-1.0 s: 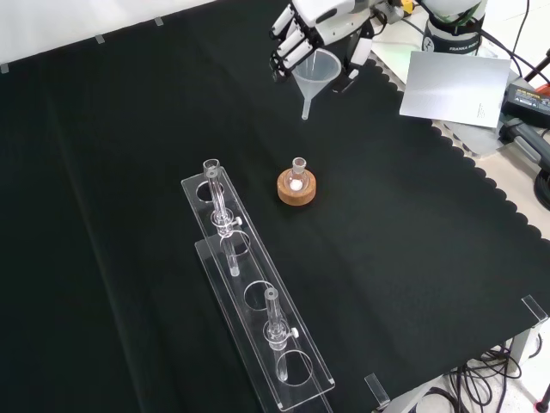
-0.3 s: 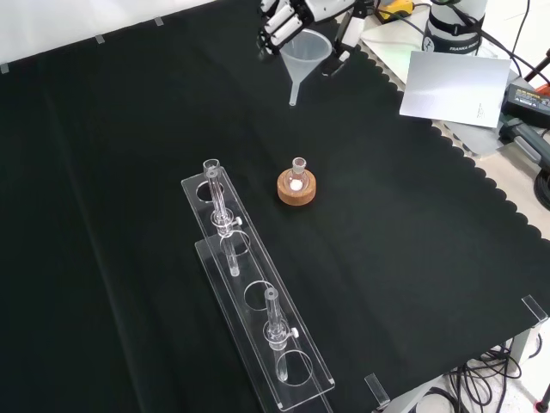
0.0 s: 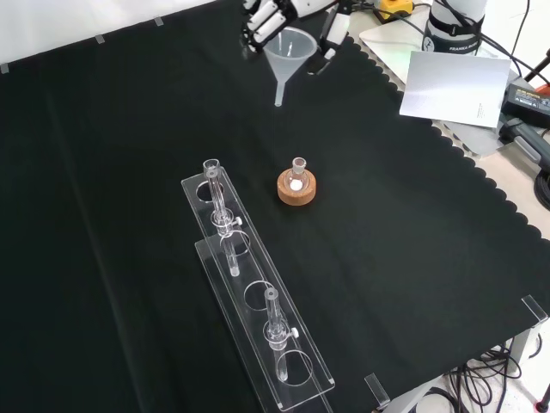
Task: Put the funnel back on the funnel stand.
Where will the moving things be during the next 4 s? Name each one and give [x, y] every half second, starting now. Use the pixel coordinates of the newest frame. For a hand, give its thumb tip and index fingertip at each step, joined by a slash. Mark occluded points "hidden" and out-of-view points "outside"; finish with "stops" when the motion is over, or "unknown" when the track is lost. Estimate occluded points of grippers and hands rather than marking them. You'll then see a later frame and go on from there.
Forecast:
translucent plastic funnel: [289, 56] [257, 66] [236, 95] [226, 117] [215, 138] [215, 159] [217, 179] [205, 179] [205, 179]
white five-fingered robot hand: [310, 72]/[248, 57] [283, 83]/[215, 66] [264, 110]/[193, 99] [254, 132]/[183, 124] [244, 153]/[173, 149] [249, 167]/[176, 167] [259, 180]/[182, 182] [276, 163]/[180, 161] [297, 113]/[202, 96]

